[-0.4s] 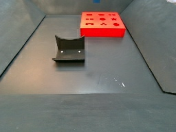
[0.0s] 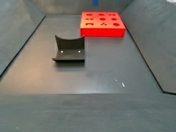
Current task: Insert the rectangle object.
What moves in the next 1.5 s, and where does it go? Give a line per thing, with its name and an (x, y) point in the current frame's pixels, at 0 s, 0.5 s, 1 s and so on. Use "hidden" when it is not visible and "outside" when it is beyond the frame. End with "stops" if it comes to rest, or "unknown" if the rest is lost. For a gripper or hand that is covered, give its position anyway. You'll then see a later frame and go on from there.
blue rectangular peg: (95, 3) (92, 3) (90, 6) (90, 7)

